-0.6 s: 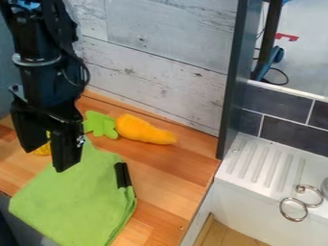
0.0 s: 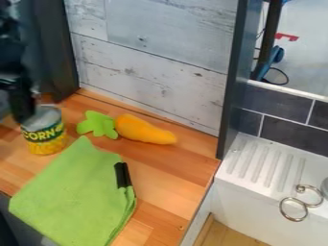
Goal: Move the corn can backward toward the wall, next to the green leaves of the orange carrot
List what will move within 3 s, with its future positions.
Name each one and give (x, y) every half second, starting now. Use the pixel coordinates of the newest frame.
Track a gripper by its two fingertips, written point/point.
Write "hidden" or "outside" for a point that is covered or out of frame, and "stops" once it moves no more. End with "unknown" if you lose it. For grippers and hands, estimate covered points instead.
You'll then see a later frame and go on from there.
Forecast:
yellow and green corn can: (44, 130) (44, 130) (45, 129) (51, 125) (58, 120) (64, 112) (68, 107)
orange plush carrot with green leaves: (128, 128) (128, 128) (128, 128) (128, 127) (129, 127) (132, 125) (134, 124)
black robot gripper: (0, 111)/(22, 122) (0, 117)/(28, 127) (0, 139)/(30, 149) (16, 138)/(48, 143) (32, 137)/(67, 136) (39, 126)/(73, 127) (43, 119)/(77, 121)

